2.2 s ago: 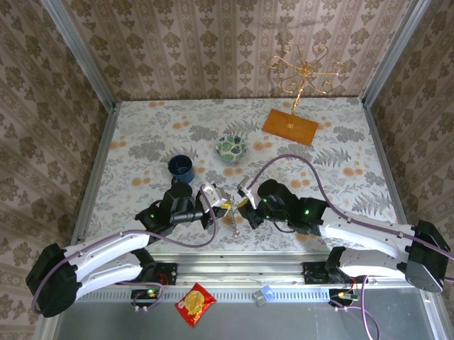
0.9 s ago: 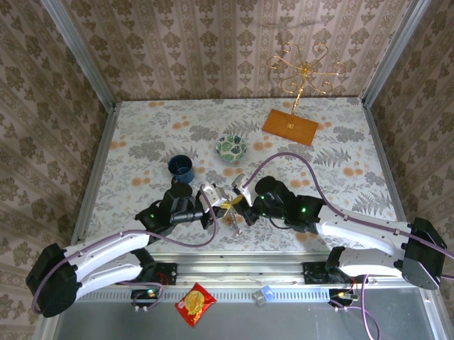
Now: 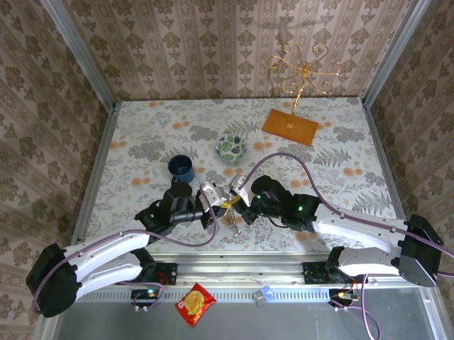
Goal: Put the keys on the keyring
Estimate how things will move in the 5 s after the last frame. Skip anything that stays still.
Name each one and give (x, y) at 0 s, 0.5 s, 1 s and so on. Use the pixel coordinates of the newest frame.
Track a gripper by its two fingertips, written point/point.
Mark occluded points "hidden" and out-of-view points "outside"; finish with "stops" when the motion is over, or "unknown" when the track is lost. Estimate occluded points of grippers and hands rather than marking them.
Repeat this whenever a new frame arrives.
robot's right gripper: (233, 201)/(233, 201) (235, 200)/(235, 200) (237, 198)/(237, 198) (238, 199)/(238, 199) (242, 198)/(249, 191) (241, 206)/(244, 198) (235, 207)/(236, 201) (233, 205)/(233, 205) (234, 202)/(234, 202) (235, 203)/(235, 203) (234, 206)/(234, 206)

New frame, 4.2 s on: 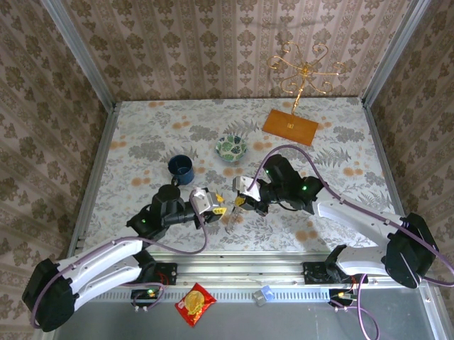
robot's left gripper: (223, 200)/(226, 208) (229, 205)/(230, 210) (231, 205)/(231, 208) (229, 204)/(230, 208) (229, 200)/(231, 209) (233, 200)/(234, 208) (235, 200)/(236, 207) (237, 205)/(237, 205) (237, 204)/(237, 204) stops
robot's right gripper: (236, 203)/(236, 203) (235, 205)/(235, 205) (234, 206)/(234, 206) (235, 207)/(235, 207) (235, 208)/(235, 208) (235, 208)/(235, 207) (235, 207)/(235, 207) (235, 205)/(235, 205) (238, 208)/(238, 199) (245, 208)/(248, 198) (240, 210)/(243, 200)

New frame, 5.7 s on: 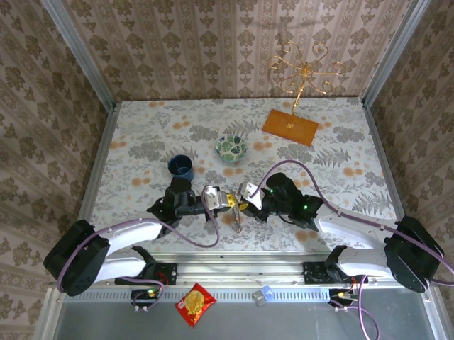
robot's left gripper: (236, 201)/(236, 201) (235, 199)/(235, 199) (237, 194)/(237, 194) (237, 190)/(237, 191) (238, 193)/(238, 193) (239, 193)/(239, 193) (239, 192)/(239, 192) (237, 190)/(237, 190) (237, 191)/(237, 191) stops
robot's right gripper: (239, 207)/(240, 204) (241, 203)/(241, 203) (242, 206)/(245, 198) (246, 194)/(249, 186) (244, 200)/(245, 192) (242, 197)/(243, 192) (241, 200)/(241, 200) (246, 197)/(247, 190) (241, 199)/(242, 191) (244, 195)/(245, 187) (240, 195)/(240, 189)

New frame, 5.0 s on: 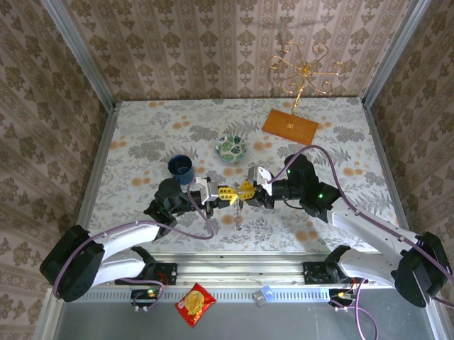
robot's left gripper: (238, 194)/(238, 195) (238, 195)/(238, 195) (238, 195)/(238, 195) (238, 192)/(238, 192) (238, 197)/(239, 199) (239, 204)/(239, 204) stops
robot's right gripper: (240, 195)/(240, 189) (240, 196)/(240, 192) (239, 197)/(239, 195) (238, 194)/(238, 193) (241, 202)/(241, 202) (242, 203)/(242, 203) (243, 207)/(244, 200) (240, 204)/(241, 201) (242, 204)/(242, 204) (240, 206)/(240, 206) (243, 211)/(244, 201)

